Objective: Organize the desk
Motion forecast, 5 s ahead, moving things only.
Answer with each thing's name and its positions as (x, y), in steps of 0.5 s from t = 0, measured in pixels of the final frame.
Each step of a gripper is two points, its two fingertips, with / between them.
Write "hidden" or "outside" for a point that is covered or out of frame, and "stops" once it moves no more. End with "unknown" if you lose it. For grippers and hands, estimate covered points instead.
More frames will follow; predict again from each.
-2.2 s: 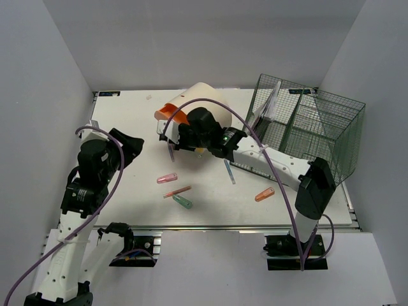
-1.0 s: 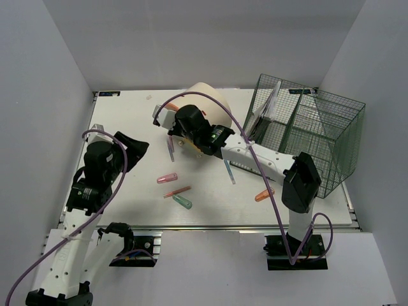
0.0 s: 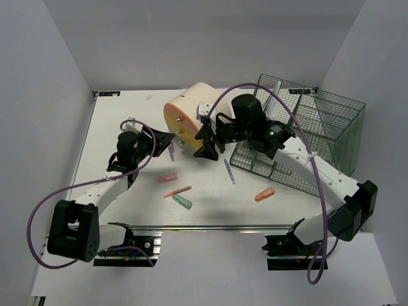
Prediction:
robot's left gripper: (170, 141)/(174, 135) (175, 137)/(177, 130) (177, 135)/(178, 129) (178, 135)/(180, 129) (179, 132)/(180, 129) (172, 138)/(173, 135) (169, 145)/(172, 137) (152, 142)/(156, 135) (135, 158)/(139, 154) (120, 170)/(124, 165) (115, 175)/(119, 170)
robot's right gripper: (193, 154)/(194, 139) (197, 147)/(197, 142) (198, 144)/(199, 139) (198, 142)/(199, 137) (199, 144)/(200, 139) (200, 150)/(201, 142) (201, 155)/(202, 144) (204, 173)/(203, 170) (197, 205)/(196, 200) (183, 210)/(186, 201) (179, 204)/(185, 197)

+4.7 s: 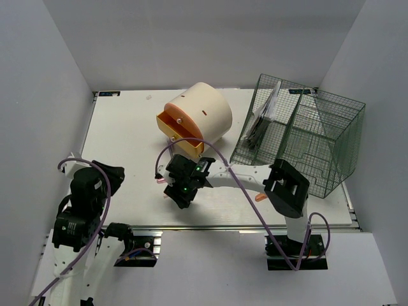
slim orange highlighter: (177, 192) (177, 192) (177, 190) (175, 186) (174, 182) stops
robot's left gripper: (117, 173)/(121, 167) (115, 176)/(119, 171) (114, 176)/(119, 171) (118, 173)/(123, 168) (137, 170)/(142, 166) (143, 166)/(147, 163) (145, 165)/(149, 161) (145, 166)/(149, 162) (145, 165)/(149, 162) (146, 163)/(150, 159) (155, 158)/(155, 158)
robot's right gripper: (180, 208)/(184, 200) (179, 203)/(185, 195) (182, 202)/(185, 197) (185, 203)/(187, 198) (170, 131)/(173, 125) (180, 121)/(184, 116) (184, 128)/(187, 122) (184, 129)/(187, 124) (184, 131)/(187, 126) (183, 134)/(187, 126) (179, 143)/(179, 143)

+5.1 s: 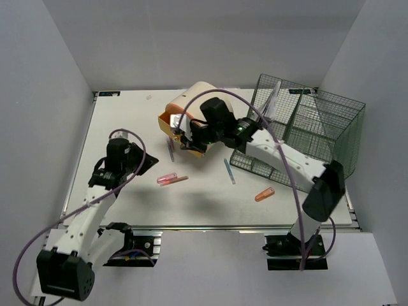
pink correction tape: (167, 178) (167, 178) (167, 178) (167, 178) (167, 179) (167, 180) (167, 181) (166, 181) (165, 180) (164, 169) (167, 146)
robot's left gripper: (157, 160)/(157, 160) (158, 169)/(167, 166) (166, 168)/(175, 169) (163, 172)/(172, 174) (164, 171)/(172, 174) (164, 175)/(173, 177) (165, 178)/(174, 180) (161, 179)/(171, 182) (162, 178)/(167, 179) (156, 172)/(161, 173) (163, 149)/(167, 147)
robot's right gripper: (180, 148)/(180, 148) (189, 164)/(187, 154) (194, 162)/(192, 152) (196, 159)/(195, 149) (198, 159)/(197, 149) (199, 158)/(197, 148) (199, 158)/(198, 148) (200, 158)/(198, 147) (200, 157)/(199, 147) (201, 158)/(200, 148) (203, 160)/(202, 149)

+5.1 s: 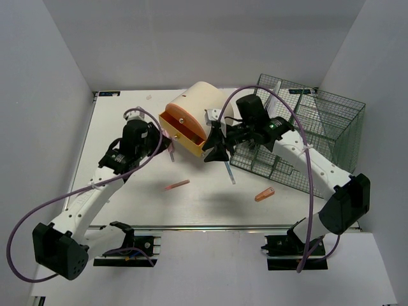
pink correction tape: (168, 140) (160, 119) (163, 112) (167, 115) (170, 117) hidden hidden hidden hidden hidden hidden
orange correction tape: (265, 194) (265, 194) (265, 194) (265, 194) (265, 194) (265, 194) (265, 194) hidden hidden hidden (214, 143)
robot's left gripper: (165, 142)/(169, 140) (160, 121)/(163, 117) (164, 116)/(166, 111) (169, 119)/(172, 115) (169, 120)/(173, 113) (168, 111)/(168, 111) (148, 130)/(155, 123) (135, 160)/(146, 150) (133, 167)/(144, 156) stops
robot's right gripper: (203, 160)/(202, 149) (207, 161)/(206, 150) (207, 162)/(206, 151) (207, 161)/(206, 150) (208, 161)/(206, 150) (210, 159)/(210, 159) (243, 192)/(234, 181) (263, 199)/(255, 190) (265, 197)/(259, 187) (265, 193)/(263, 189) (226, 159)/(225, 154)

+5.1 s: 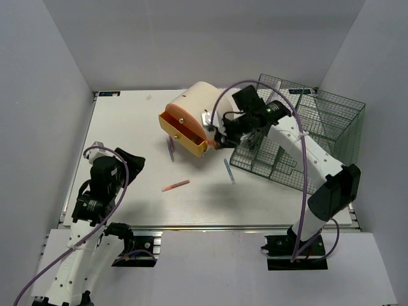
orange correction tape: (214, 143) (185, 129) (185, 129) (188, 132) (188, 133) hidden hidden hidden hidden hidden hidden
robot's left gripper: (133, 169)/(143, 158) (131, 169)/(141, 158) (132, 171)/(142, 160) (133, 171)/(142, 160) (133, 171)/(142, 160) (133, 171)/(142, 160) (133, 171)/(142, 160) (133, 171)/(142, 160) (135, 169)/(144, 158) (147, 162)/(155, 153) (168, 158)/(169, 157)
robot's right gripper: (215, 148)/(214, 143) (184, 132)/(186, 127) (186, 133)/(189, 128) (188, 135)/(191, 130) (187, 136)/(190, 131) (187, 136)/(188, 134) (181, 147)/(181, 147) (185, 138)/(185, 138) (190, 133)/(190, 133) (189, 134)/(189, 134) (184, 130)/(184, 130)

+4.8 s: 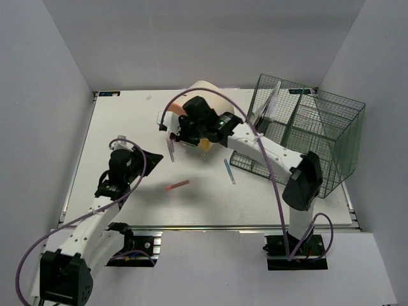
robot's left gripper: (160, 158)/(162, 156) (173, 148)/(175, 144) (180, 142)/(182, 137) (182, 143)/(183, 138) (186, 144)/(188, 140) (186, 144)/(187, 141) (181, 149)/(182, 146) (179, 151)/(181, 148) (176, 157)/(182, 149) (170, 152)/(170, 152) (160, 161)/(166, 158)
robot's right gripper: (181, 141)/(182, 136) (191, 123)/(191, 123) (196, 121)/(196, 121) (199, 119)/(199, 119) (201, 118)/(201, 118) (201, 118)/(201, 118) (201, 118)/(201, 118) (201, 119)/(201, 119) (201, 120)/(202, 119) (202, 123)/(202, 121) (203, 127)/(204, 126)

